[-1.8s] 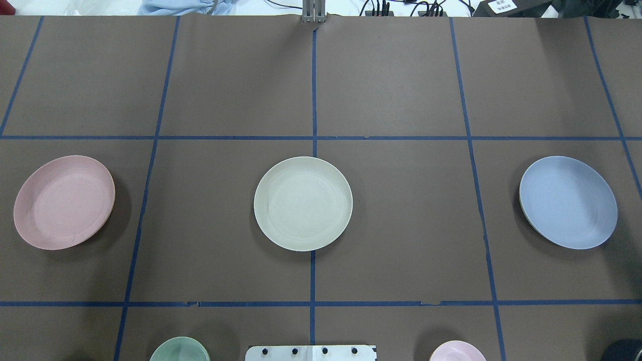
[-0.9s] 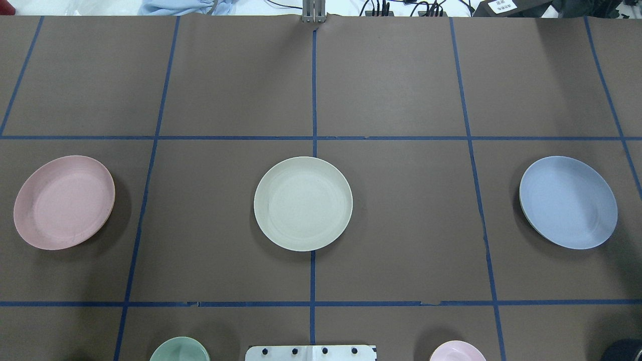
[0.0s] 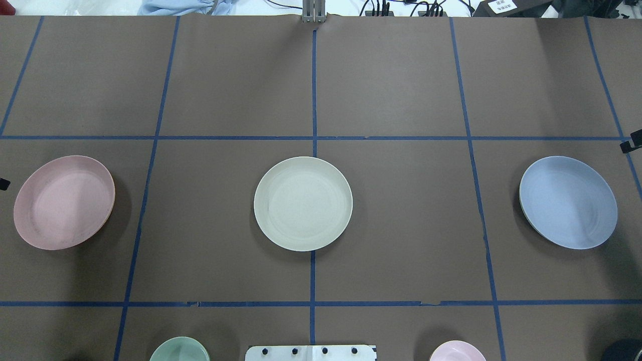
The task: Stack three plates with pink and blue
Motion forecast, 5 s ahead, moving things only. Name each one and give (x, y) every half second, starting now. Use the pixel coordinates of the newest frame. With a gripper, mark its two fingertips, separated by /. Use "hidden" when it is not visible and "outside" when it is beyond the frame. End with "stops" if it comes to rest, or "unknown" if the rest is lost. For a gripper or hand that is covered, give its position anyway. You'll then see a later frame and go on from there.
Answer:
pink plate: (64, 203) (64, 203) (64, 203) (64, 203) (70, 203) (107, 191) (154, 175) (202, 179) (251, 188) (292, 198) (299, 203)
robot's left gripper: outside/(7, 185) (5, 178)/(34, 181) (12, 184)/(38, 186) (21, 189)/(42, 191) (29, 192)/(40, 193) (45, 189)/(47, 189) (102, 168)/(103, 168) (190, 186)/(192, 185) (233, 188)/(234, 188) (247, 196)/(249, 196) (251, 198)/(253, 198)
robot's right gripper: (625, 151)/outside (620, 153)/outside (618, 154)/outside (617, 154)/outside (616, 154)/outside (616, 155)/outside (610, 157)/outside (604, 159)/(637, 154) stops

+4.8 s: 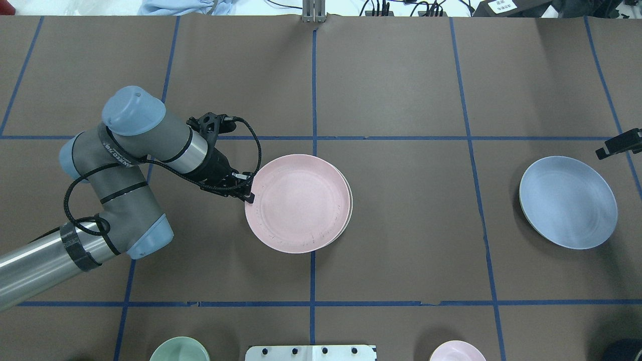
blue plate: (568, 203) (568, 203) (568, 203) (568, 203) (568, 203) (568, 203) (560, 199) (551, 195) (524, 179) (417, 148) (338, 173)
robot's left gripper: (249, 198)/(251, 198) (254, 197)/(256, 196) (256, 196)/(257, 196) (252, 192)/(263, 192) (234, 176)/(263, 174) (225, 170)/(254, 168) (223, 168)/(252, 166) (222, 167)/(252, 165) (219, 165)/(249, 162) (188, 160)/(217, 158) (167, 152)/(195, 152)
robot's right gripper: (601, 157)/(634, 151) (601, 156)/(633, 151) (601, 156)/(633, 151) (601, 156)/(633, 151) (600, 165)/(633, 160) (602, 182)/(634, 179) (588, 190)/(615, 189) (594, 191)/(598, 191) (569, 174)/(570, 174) (458, 154)/(459, 155) (383, 187)/(385, 188)

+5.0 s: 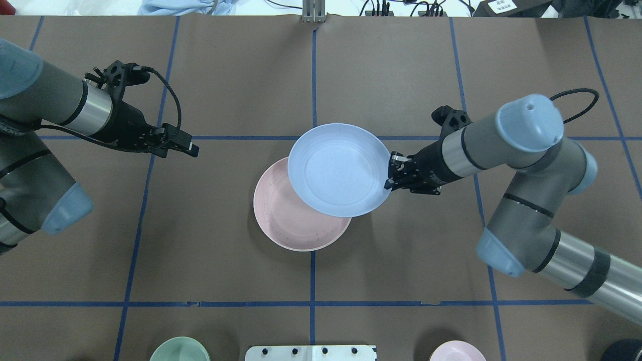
blue plate: (340, 170) (312, 195) (304, 198) stops
robot's left gripper: (168, 153)/(196, 153) (165, 151)/(193, 151) (163, 151)/(193, 150) (163, 151)/(193, 150) (161, 149)/(191, 149) (112, 145)/(142, 149) (22, 134)/(51, 147) outside outside outside outside
robot's right gripper: (388, 184)/(389, 185) (357, 208)/(359, 209) (350, 210)/(352, 211) (349, 210)/(351, 211) (344, 198)/(367, 210) (406, 169)/(439, 183) (550, 152)/(587, 155) outside outside outside outside

